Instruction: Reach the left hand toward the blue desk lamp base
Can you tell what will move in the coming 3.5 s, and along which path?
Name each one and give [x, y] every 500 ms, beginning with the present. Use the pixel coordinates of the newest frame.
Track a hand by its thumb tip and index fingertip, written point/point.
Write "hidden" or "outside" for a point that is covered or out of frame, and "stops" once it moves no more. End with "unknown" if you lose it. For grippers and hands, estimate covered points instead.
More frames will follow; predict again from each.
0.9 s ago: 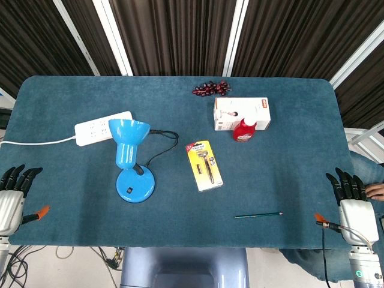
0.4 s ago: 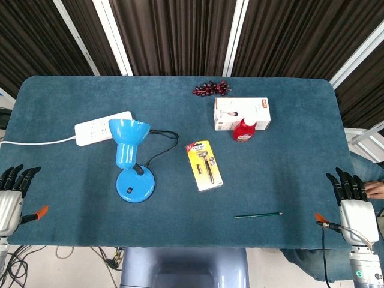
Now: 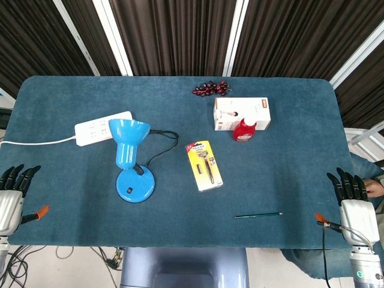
left robot hand: [49, 206]/[40, 167] [53, 205]/[47, 167] [81, 203]/[87, 177] [106, 208]/[118, 188] [115, 209]/[129, 190] [117, 209]/[131, 190] [117, 209]/[131, 190] [105, 204]/[114, 177]

